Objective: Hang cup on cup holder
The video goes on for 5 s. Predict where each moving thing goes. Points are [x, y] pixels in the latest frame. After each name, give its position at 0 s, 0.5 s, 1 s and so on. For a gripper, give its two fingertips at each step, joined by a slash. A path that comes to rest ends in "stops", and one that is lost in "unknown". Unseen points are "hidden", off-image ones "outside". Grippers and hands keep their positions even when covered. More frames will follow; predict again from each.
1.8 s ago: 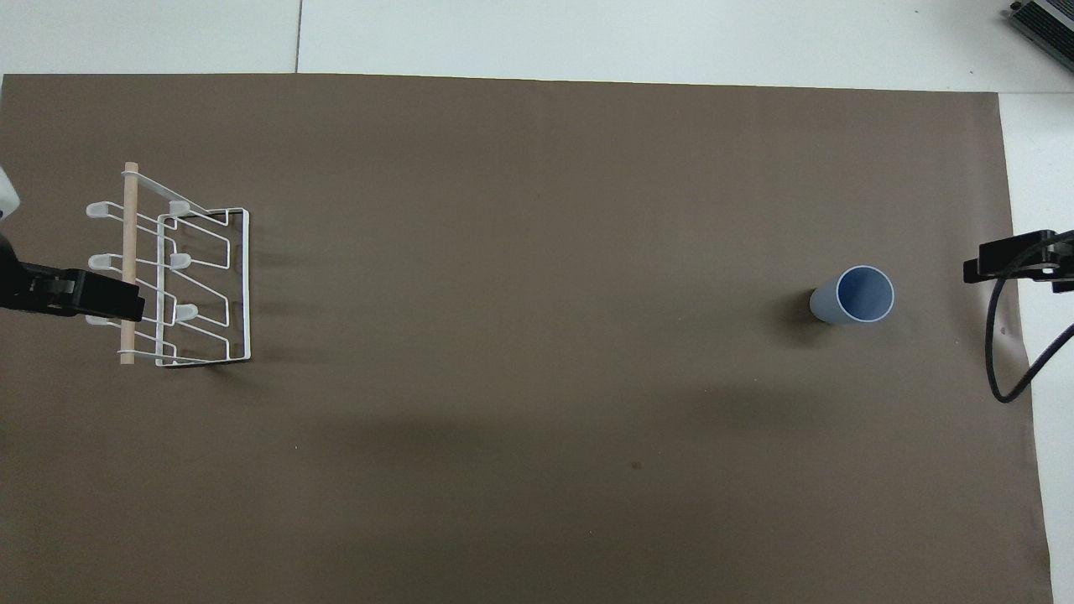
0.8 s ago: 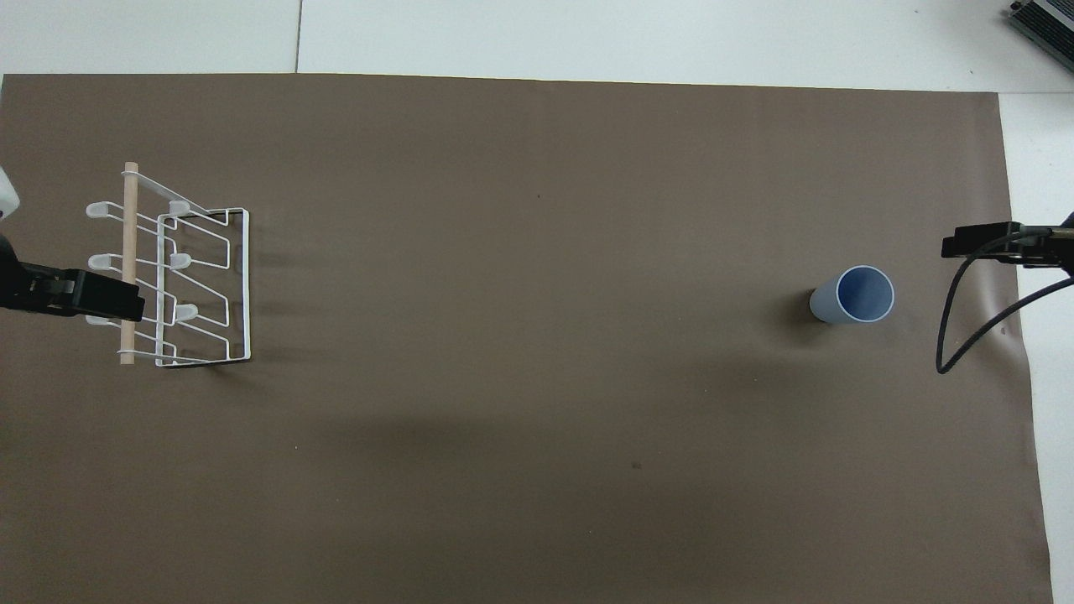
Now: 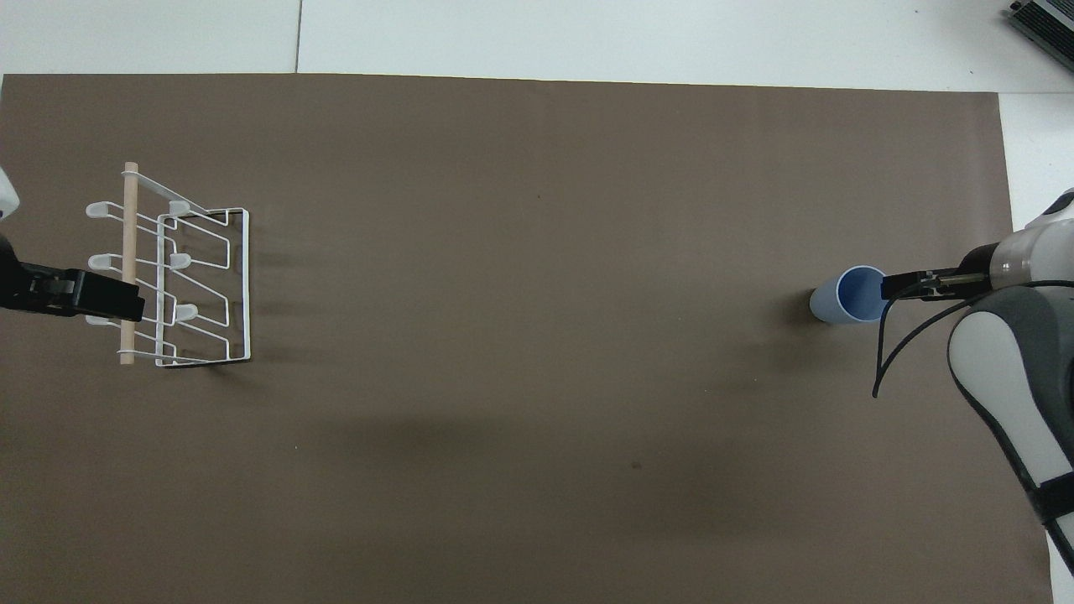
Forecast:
blue cup: [852, 295] [852, 295] [852, 295] [853, 296] [858, 300] [858, 301] [774, 277] [648, 271] [536, 266] [425, 300] [359, 334]
robot's left gripper: [131, 308]/[32, 300] [131, 308]/[32, 300] [131, 308]/[32, 300] [131, 308]/[32, 300] [131, 308]/[32, 300] [106, 306]/[7, 302] [115, 312]/[15, 307] [135, 327]/[45, 326] [198, 303]/[141, 361] [262, 262]/[250, 357] [281, 251]/[289, 351]
robot's right gripper: [953, 288]/[884, 290] [934, 288]/[869, 290] [921, 299]/[859, 303] [918, 301]/[862, 304] [893, 303]/[879, 303] [889, 300]/[885, 300] [801, 275]/[798, 275] [674, 270]/[671, 270] [569, 265]/[566, 265] [460, 299]/[458, 299] [403, 333]/[401, 333]

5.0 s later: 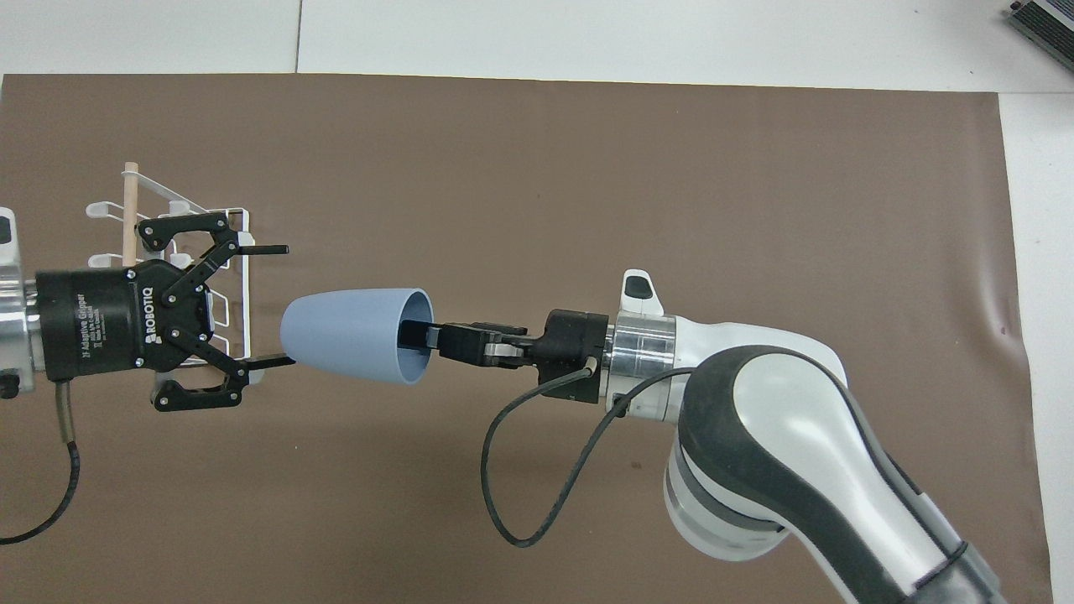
blue cup: [359, 334] [349, 332] [336, 344] [336, 344] [338, 342] [337, 337] [319, 331] [275, 315] [221, 273] [160, 212] [158, 180]
robot's left gripper: [282, 251]/[289, 351] [284, 253]/[292, 355] [265, 266]/[270, 366] [297, 275]/[298, 375] [323, 291]/[322, 371] [324, 291]/[323, 369] [306, 284]/[306, 361] [255, 268]/[246, 343] [221, 233]/[187, 297] [143, 161]/[95, 206] [161, 140]/[109, 172]
robot's right gripper: [404, 333]/[402, 333] [395, 333]/[393, 333] [381, 343]/[379, 343] [381, 344]/[379, 344] [386, 339]/[383, 339] [387, 337]/[385, 337] [430, 318]/[401, 312] [477, 288]/[423, 297] [547, 248]/[484, 273] [690, 235]/[619, 262] [908, 225]/[828, 236]

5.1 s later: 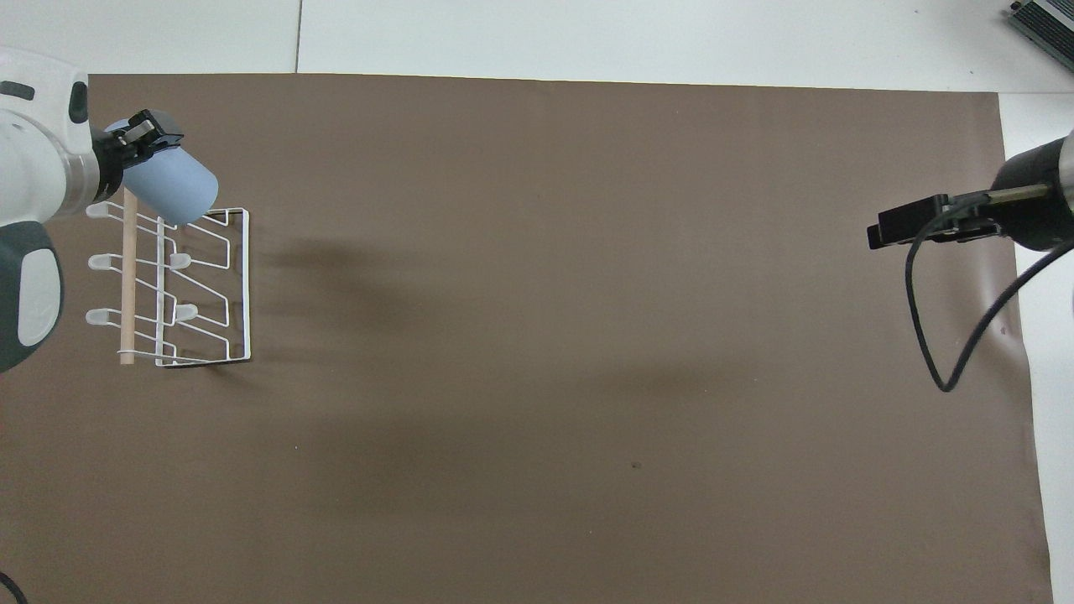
blue cup: [163, 174] [158, 178] [165, 190] [191, 212] [208, 221] stops
robot's left gripper: [164, 137]/[112, 169] [153, 136]/[102, 167] [162, 151]/[111, 179] [183, 170]/[130, 198] [174, 168]/[103, 198] [155, 203]/[68, 220] [106, 271]/[5, 267] [109, 287]/[6, 280] [107, 299]/[6, 294] [79, 266]/outside [88, 275]/outside
robot's right gripper: [951, 230]/[870, 236] [1046, 255]/[960, 250] [1048, 290]/[966, 281] [998, 291]/[915, 288] [1033, 293]/[940, 291] [1050, 296]/[956, 293] stops

